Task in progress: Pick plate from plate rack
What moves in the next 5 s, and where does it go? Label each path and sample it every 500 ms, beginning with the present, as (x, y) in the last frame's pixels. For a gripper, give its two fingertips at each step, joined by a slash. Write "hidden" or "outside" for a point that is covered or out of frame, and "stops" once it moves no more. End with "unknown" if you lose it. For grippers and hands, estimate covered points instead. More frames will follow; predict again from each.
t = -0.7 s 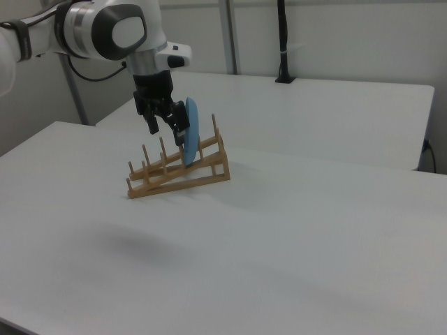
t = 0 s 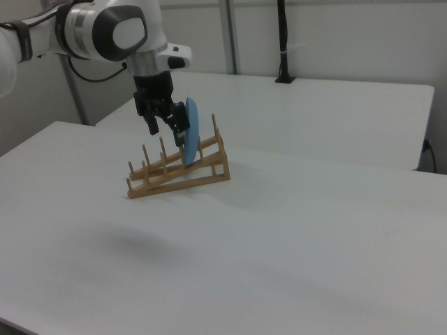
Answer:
blue plate: (191, 131) (191, 131) (191, 131) (191, 131) (191, 131) (191, 131) (190, 130) (190, 127) (189, 125) (189, 118) (189, 114)
gripper: (181, 144)/(157, 134) (181, 144)/(157, 134) (182, 144)/(156, 135) (189, 139)/(161, 132) (205, 95)/(179, 98) (194, 77)/(174, 89) (191, 98)/(174, 108) (201, 103)/(189, 111) (196, 105)/(193, 107) (193, 103)/(192, 104) (192, 84)/(191, 85)

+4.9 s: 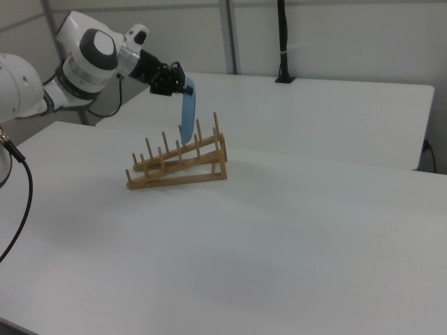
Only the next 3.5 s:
blue plate: (188, 111) (192, 124) (195, 137) (205, 171) (219, 213) (225, 223) (228, 228) (228, 228)
gripper: (192, 91)/(191, 92) (197, 56)/(195, 57) (216, 108)/(214, 107) (234, 186)/(232, 185) (250, 223)/(248, 221) (262, 239)/(255, 235) (273, 234)/(244, 218) (220, 171)/(192, 160)

